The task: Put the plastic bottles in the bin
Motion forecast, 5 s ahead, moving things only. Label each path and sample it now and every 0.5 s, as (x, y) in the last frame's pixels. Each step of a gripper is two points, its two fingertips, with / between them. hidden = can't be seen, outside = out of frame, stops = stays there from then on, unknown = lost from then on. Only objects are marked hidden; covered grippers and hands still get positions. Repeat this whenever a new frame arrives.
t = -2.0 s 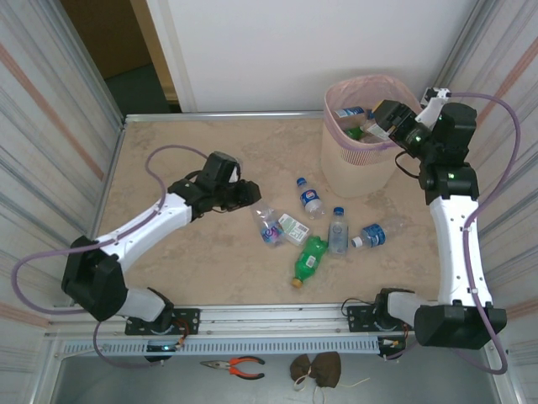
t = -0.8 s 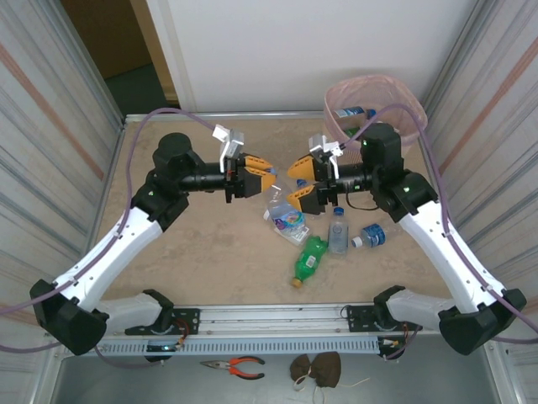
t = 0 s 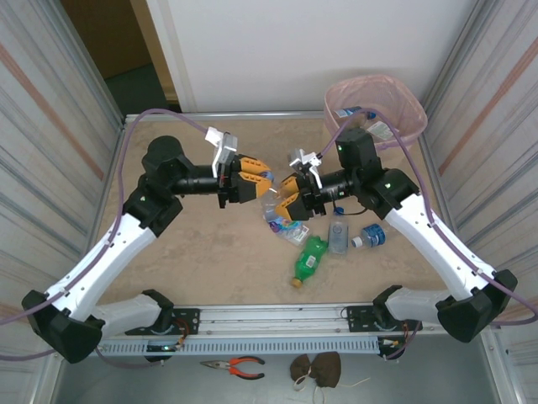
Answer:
clear bottle with colorful label: (277, 207) (295, 179) (340, 134) (384, 97) (384, 107) (385, 118) (387, 125) stops
robot's left gripper: (269, 173)/(269, 183) (250, 158)/(258, 179) (246, 160)/(256, 180) (246, 161)/(256, 180) (248, 164)/(258, 182) (249, 168)/(258, 185) (256, 170)/(266, 184) (266, 172)/(277, 181) (264, 188)/(280, 187) (255, 205)/(272, 195) (260, 218)/(274, 205)
robot's right gripper: (276, 209)/(275, 198) (286, 188)/(288, 178) (341, 117)/(350, 112) (383, 93)/(395, 90) (389, 108)/(401, 103) (384, 120)/(400, 113) (375, 116)/(394, 110) (376, 105)/(394, 102) (377, 120)/(396, 117) (378, 135)/(396, 132) (382, 134)/(402, 132)

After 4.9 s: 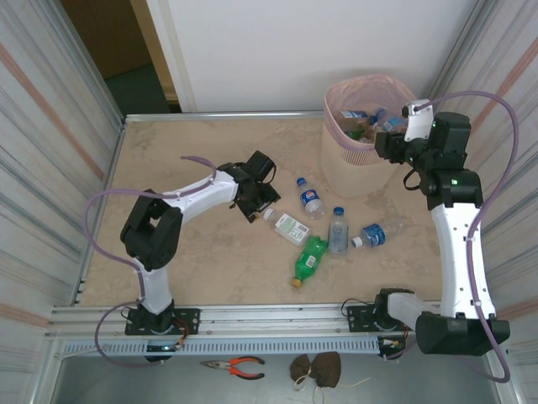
clear bottle with white and green label: (287, 226) (287, 226) (287, 226) (282, 212) (276, 188) (273, 179) (274, 186) (276, 184) (277, 182) (307, 132) (344, 101)
robot's left gripper: (259, 216)/(274, 203) (265, 219)/(276, 207) (268, 221)/(275, 212) (261, 206)/(268, 198) (257, 169)/(265, 164) (264, 153)/(270, 158) (265, 163)/(266, 177) (269, 174)/(266, 192) (265, 161)/(263, 195) (247, 153)/(254, 189) (245, 155)/(254, 189)
robot's right gripper: (382, 134)/(401, 131) (385, 136)/(404, 133) (384, 137)/(403, 134) (368, 139)/(386, 134) (344, 142)/(361, 135) (316, 155)/(328, 141) (292, 194)/(297, 162) (277, 219)/(274, 189) (276, 213)/(275, 189) (296, 151)/(308, 136) (350, 94)/(363, 106)

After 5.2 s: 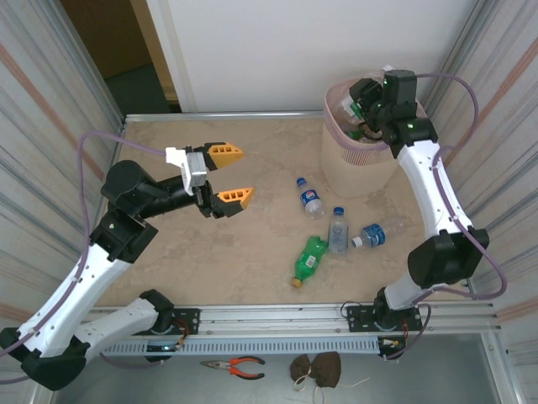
clear bottle with white and green label: (355, 103) (359, 101) (362, 108) (361, 120) stops
green bottle with yellow cap: (309, 260) (309, 260) (309, 260) (309, 260) (309, 260) (309, 260) (309, 260) (309, 260) (306, 242) (302, 215) (297, 187)
robot's left gripper: (244, 156)/(253, 190) (244, 159)/(254, 189) (247, 163)/(258, 190) (253, 165)/(264, 188) (272, 176)/(282, 195) (296, 209)/(307, 224) (296, 244)/(309, 258) (296, 259)/(311, 272) (297, 262)/(311, 273) (296, 242)/(309, 253) (293, 199)/(302, 212)
robot's right gripper: (358, 90)/(368, 107) (363, 91)/(369, 111) (362, 103)/(366, 124) (368, 95)/(371, 121) (373, 85)/(381, 111) (405, 98)/(417, 122) (425, 108)/(436, 132) (438, 117)/(448, 142) (442, 123)/(452, 148) (416, 114)/(432, 130) (357, 127)/(373, 124)

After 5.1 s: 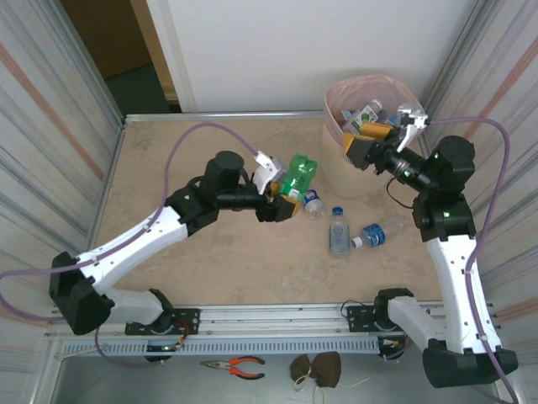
green bottle with yellow cap: (296, 181) (288, 174) (285, 173) (292, 161) (302, 146) (354, 99) (369, 100) (367, 118) (367, 130) (370, 133) (371, 135)
robot's left gripper: (291, 192)/(300, 206) (286, 185)/(287, 206) (285, 182)/(287, 205) (284, 180)/(286, 205) (267, 173)/(274, 206) (261, 174)/(270, 207) (256, 178)/(266, 210) (256, 181)/(266, 211) (256, 181)/(266, 211) (256, 180)/(267, 210) (266, 180)/(279, 201)
robot's right gripper: (346, 135)/(362, 127) (300, 180)/(308, 152) (276, 186)/(282, 163) (275, 183)/(280, 165) (291, 151)/(300, 136) (342, 96)/(357, 92) (364, 90)/(379, 88) (355, 116)/(370, 115) (355, 113)/(374, 112) (358, 117)/(361, 116) (360, 135)/(362, 134)

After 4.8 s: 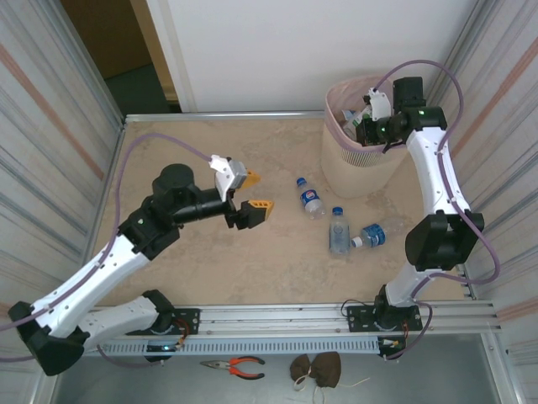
Pepsi bottle with blue cap: (310, 199) (310, 199) (310, 199) (310, 199) (307, 201) (304, 200) (300, 196) (300, 173) (305, 159) (311, 159) (329, 147)
robot's left gripper: (261, 180)/(273, 204) (270, 178)/(286, 191) (266, 182)/(287, 182) (289, 193)/(314, 191) (296, 208)/(320, 206) (295, 215)/(316, 214) (293, 213)/(310, 212) (289, 189)/(305, 191) (300, 175)/(312, 185) (307, 178)/(317, 191) (307, 177)/(317, 192)
robot's right gripper: (358, 135)/(359, 135) (365, 127)/(370, 127) (379, 116)/(385, 114) (385, 126)/(391, 124) (389, 128)/(396, 126) (388, 131)/(394, 129) (385, 133)/(392, 132) (365, 137)/(376, 134) (333, 132)/(345, 128) (324, 123)/(330, 121) (324, 122)/(328, 121)

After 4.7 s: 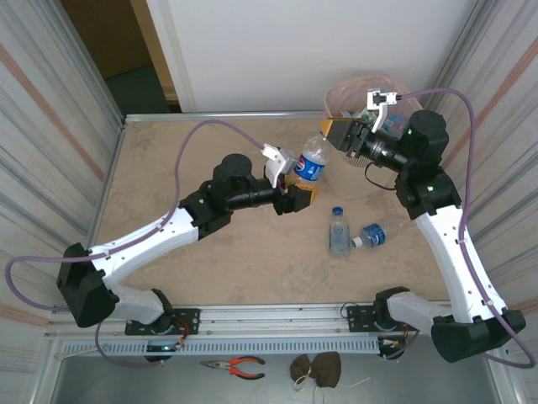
Pepsi bottle with blue cap: (312, 161) (341, 139) (369, 116) (390, 113) (393, 122) (389, 129) stops
robot's left gripper: (308, 178)/(317, 191) (303, 176)/(316, 194) (285, 175)/(300, 194) (283, 177)/(299, 196) (282, 178)/(298, 196) (280, 177)/(297, 195) (276, 176)/(293, 194) (274, 180)/(291, 197) (272, 178)/(289, 195) (269, 178)/(287, 195) (268, 179)/(285, 195)
robot's right gripper: (323, 122)/(328, 121) (326, 120)/(331, 119) (375, 80)/(383, 79) (395, 75)/(404, 73) (386, 96)/(394, 94) (374, 104)/(385, 101) (379, 94)/(395, 91) (383, 115)/(401, 115) (390, 155)/(411, 162) (384, 210)/(401, 231) (378, 219)/(389, 244)

